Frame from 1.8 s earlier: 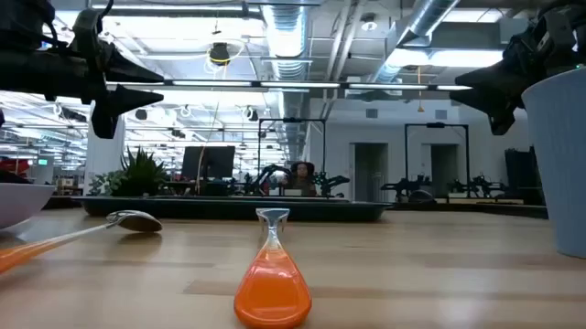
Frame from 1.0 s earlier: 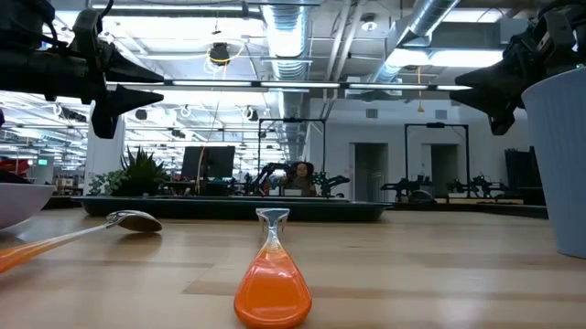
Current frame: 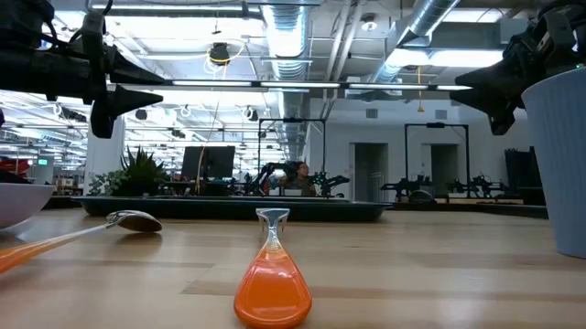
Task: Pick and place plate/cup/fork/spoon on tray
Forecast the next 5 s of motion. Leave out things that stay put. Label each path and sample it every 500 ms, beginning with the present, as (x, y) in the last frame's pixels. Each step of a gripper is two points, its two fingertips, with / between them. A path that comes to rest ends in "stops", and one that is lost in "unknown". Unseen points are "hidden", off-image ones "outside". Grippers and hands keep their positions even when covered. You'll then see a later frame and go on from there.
lavender plate: (20, 203) (20, 203) (20, 203) (20, 203) (20, 203) (20, 203) (22, 203) (34, 198) (98, 144) (182, 99) (194, 177)
orange-handled spoon: (73, 238) (73, 238) (73, 238) (73, 238) (73, 238) (73, 238) (73, 238) (92, 238) (167, 239) stops
robot's left gripper: (164, 101)/(166, 86) (164, 101)/(166, 87) (166, 65)/(163, 45) (144, 37)/(145, 15) (57, 101)/(38, 63) (36, 176)/outside (33, 206)/outside outside outside (141, 134)/(141, 134) (121, 153)/(121, 153)

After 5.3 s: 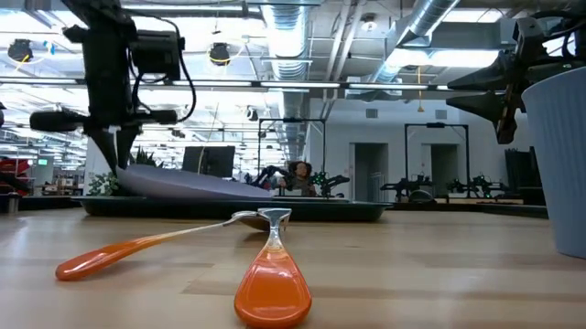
blue ribbed cup: (564, 160) (564, 160) (564, 160) (564, 160) (564, 160) (536, 160) (465, 161) (318, 178) (282, 190) stops
orange-handled spoon: (166, 239) (166, 239) (166, 239) (166, 239) (166, 239) (166, 239) (166, 239) (159, 240) (154, 240) stops
robot's left gripper: (119, 177)/(119, 177) (113, 186)/(116, 185) (159, 161)/(177, 154) (241, 89)/(251, 74) (236, 88)/(245, 71) (232, 88)/(239, 71) (224, 96)/(232, 80) (220, 102)/(228, 87) (160, 117)/(155, 100) (207, 143)/(195, 135) (256, 181)/(246, 186)
robot's right gripper: (448, 91)/(448, 107) (448, 91)/(448, 107) (448, 91)/(448, 107) (458, 14)/(452, 35) outside outside outside (387, 197)/(389, 198) (363, 144)/(365, 146) (375, 161)/(377, 164) (368, 158)/(371, 162)

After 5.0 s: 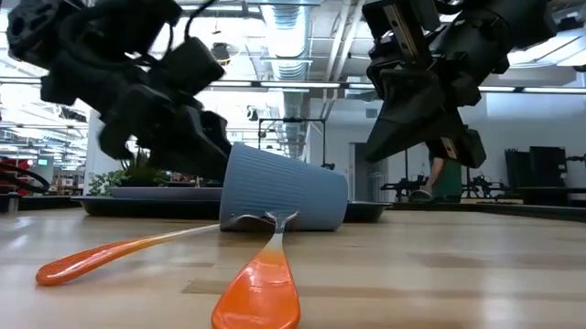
blue ribbed cup: (282, 190) (283, 160) (250, 112) (199, 142) (185, 164) (181, 176) stops
robot's left gripper: (256, 181)/(246, 186) (274, 159)/(274, 159) (238, 85)/(238, 85) (179, 138)/(179, 138) (173, 167)/(173, 167) (168, 168)/(168, 168) (170, 168)/(171, 169) (167, 166)/(173, 167) (201, 123)/(207, 120) (205, 64)/(210, 58) (217, 22)/(229, 11)
robot's right gripper: (368, 158)/(371, 162) (372, 156)/(375, 159) (443, 162)/(445, 167) (452, 173)/(455, 178) (435, 177)/(438, 181) (434, 178)/(437, 182) (432, 178)/(435, 182) (432, 178)/(435, 182) (437, 178)/(440, 182) (502, 189)/(505, 194) outside

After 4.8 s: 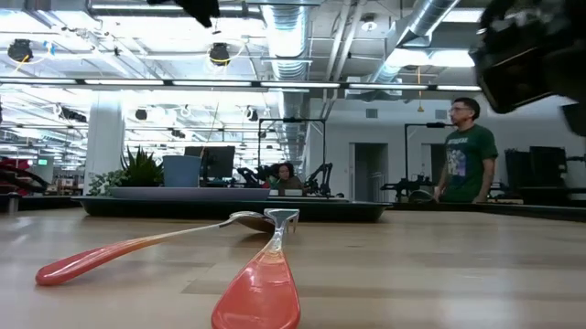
orange-handled fork: (266, 275) (266, 275) (269, 276) (266, 276) (266, 276) (266, 276) (227, 251) (270, 32) hidden hidden hidden
orange-handled spoon: (154, 240) (154, 240) (197, 253) (195, 252) (195, 252) (195, 252) (190, 247) (190, 236) stops
robot's left gripper: (210, 29)/(217, 21) (253, 87)/(286, 69) (259, 214)/(307, 212) (270, 147)/(314, 139) (289, 172)/(342, 161) (266, 237)/(329, 232) (301, 241)/(306, 242) (335, 66)/(336, 66) outside outside outside

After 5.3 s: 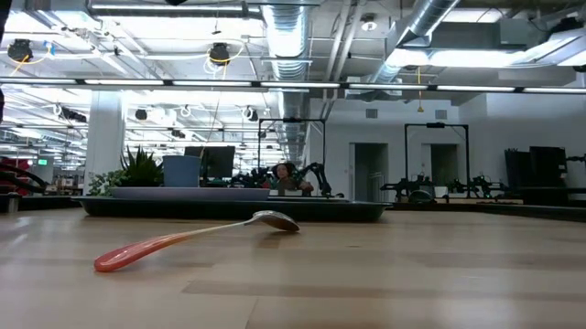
orange-handled fork: hidden hidden hidden hidden hidden hidden (355, 70) (313, 153) (319, 143) (339, 77) (344, 62)
robot's left gripper: outside outside outside outside outside outside (363, 73)/(363, 73) (318, 138)/(318, 138) (325, 141)/(325, 141) (341, 62)/(341, 62) (341, 54)/(341, 54)
robot's right gripper: outside outside outside outside outside outside outside outside outside/(377, 9) (357, 45)/(369, 65) (336, 60)/(349, 81)

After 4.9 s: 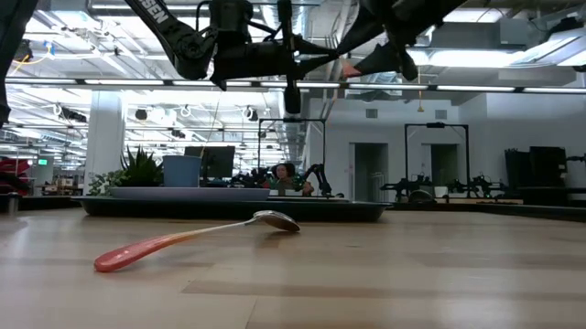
orange-handled fork: (343, 60) (345, 68) (347, 76) (349, 83) (349, 80) (351, 80) (352, 80) (348, 86) (327, 122) (317, 154) (310, 182)
robot's left gripper: (341, 55)/(341, 55) (339, 55)/(339, 55) (324, 72)/(323, 55) (318, 69)/(314, 49) (328, 71)/(324, 54) (326, 64)/(323, 49) (328, 71)/(327, 62) (327, 67)/(327, 67) (305, 101)/(305, 101) (302, 130)/(302, 130) (312, 162)/(312, 162)
robot's right gripper: (337, 56)/(350, 78) (341, 66)/(342, 68) (341, 69)/(341, 69) (350, 85)/(350, 85) (349, 82)/(349, 82) (351, 83)/(351, 83) (351, 82)/(351, 82) (351, 82)/(351, 82) (353, 78)/(365, 97) (369, 56)/(383, 84) (387, 56)/(400, 84)

